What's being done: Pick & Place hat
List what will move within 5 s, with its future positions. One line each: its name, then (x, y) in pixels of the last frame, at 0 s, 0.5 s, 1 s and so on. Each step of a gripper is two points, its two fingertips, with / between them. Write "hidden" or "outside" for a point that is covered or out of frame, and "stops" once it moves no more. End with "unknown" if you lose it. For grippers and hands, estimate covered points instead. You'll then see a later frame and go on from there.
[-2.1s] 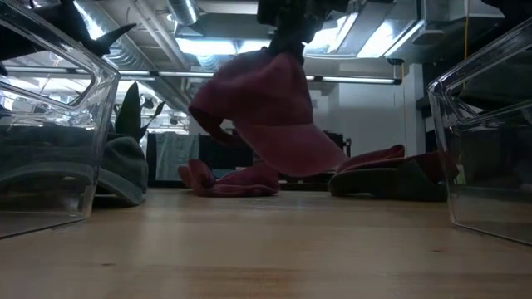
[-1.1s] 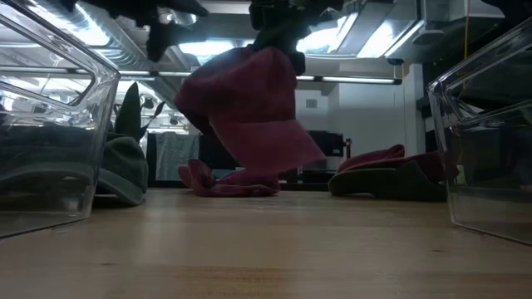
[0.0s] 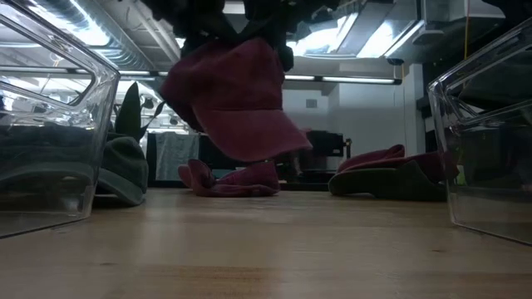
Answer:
maroon baseball cap: (232, 98) (225, 98) (199, 67) (183, 48) hidden hidden (22, 25) (31, 57) (35, 68) (33, 73) (35, 78)
left gripper: (226, 58)/(239, 45) (224, 57)/(230, 56) outside outside outside outside outside (29, 12)/(37, 8) (36, 23)/(44, 19) (37, 35)/(46, 31) (44, 40)/(52, 36)
right gripper: (238, 44)/(244, 42) (234, 41)/(246, 43) (264, 31)/(270, 20) (289, 26)/(288, 7) (308, 25)/(297, 8) (308, 25)/(297, 8) (308, 25)/(298, 8) (308, 26)/(298, 8) (308, 47)/(340, 46) (308, 47)/(340, 46) (304, 29)/(311, 20)

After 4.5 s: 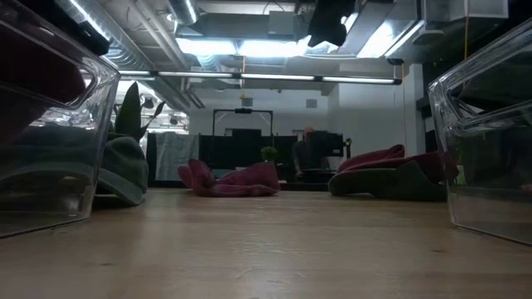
maroon baseball cap: (33, 73) (35, 78) (36, 77) (37, 75) (40, 80) (41, 82) stops
left gripper: (37, 35)/(46, 31) (44, 40)/(52, 36) (43, 40)/(52, 36) (35, 39)/(49, 33) (34, 45)/(56, 36) (36, 39)/(63, 31) (37, 33)/(71, 25) (100, 41)/(116, 33) (163, 49)/(161, 40) (227, 88)/(218, 81) (241, 141)/(235, 133)
right gripper: (308, 47)/(340, 46) (304, 29)/(311, 20) (301, 16)/(291, 2) (302, 16)/(291, 2) (303, 19)/(291, 3) (303, 21)/(290, 3) (304, 23)/(290, 4) (293, 21)/(301, 16) (281, 18)/(312, 28) (292, 35)/(332, 39) (306, 49)/(343, 44)

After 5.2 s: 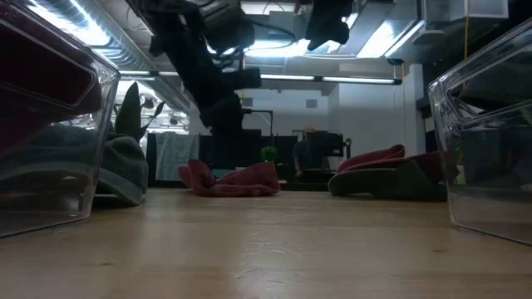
maroon baseball cap: (230, 179) (230, 179) (230, 179) (230, 179) (230, 179) (233, 157) (235, 135) (228, 101) (222, 67) (215, 39) (210, 34)
left gripper: (233, 159)/(229, 150) (254, 186)/(242, 175) (255, 195)/(242, 183) (254, 194)/(243, 185) (250, 189)/(244, 185) (249, 147)/(243, 143) (249, 104)/(242, 101) outside outside outside outside
right gripper: (308, 50)/(344, 44) (317, 56)/(347, 43) (320, 57)/(348, 43) (320, 57)/(348, 43) (320, 57)/(348, 43) (319, 56)/(346, 44) (318, 54)/(344, 44) (310, 48)/(335, 41) (302, 43)/(326, 39) (301, 40)/(324, 39) (332, 47)/(349, 54)

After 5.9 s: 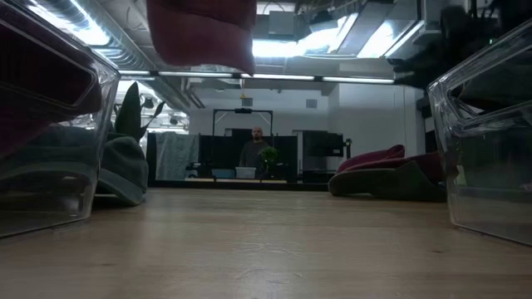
maroon baseball cap: (202, 25) (200, 16) (199, 13) hidden hidden hidden hidden hidden hidden hidden hidden
right gripper: (387, 61)/(394, 81) (394, 101)/(399, 113) (399, 118)/(401, 128) stops

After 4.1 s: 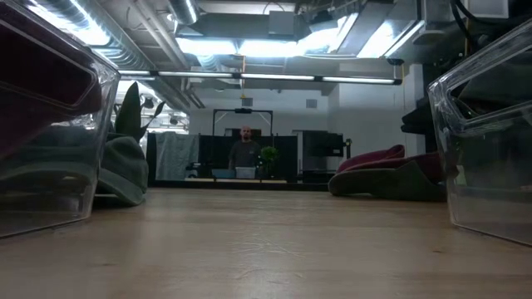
maroon baseball cap: hidden hidden hidden (26, 18) (35, 25) stops
left gripper: outside outside outside outside outside outside outside (177, 40)/(158, 29) (192, 41)/(145, 35) (197, 65)/(149, 54) (199, 71)/(152, 59)

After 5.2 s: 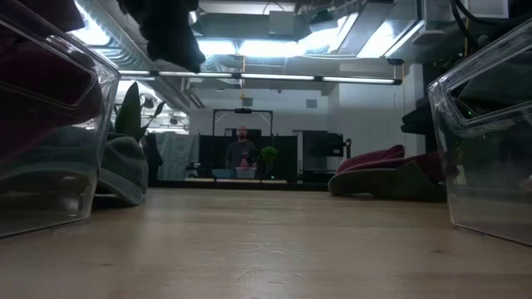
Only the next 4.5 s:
grey-green baseball cap: (73, 166) (73, 166) (73, 166) (73, 166) (73, 166) (73, 166) (73, 169) (77, 168) (103, 160) (145, 145)
left gripper: (199, 72)/(154, 60) (135, 71)/(104, 53) (118, 101)/(102, 81) (81, 120)/(58, 104) (73, 138)/(51, 123) (75, 149)/(54, 135) (79, 158)/(65, 149) (81, 154)/(76, 150) (112, 135)/(106, 132) (142, 96)/(136, 93)

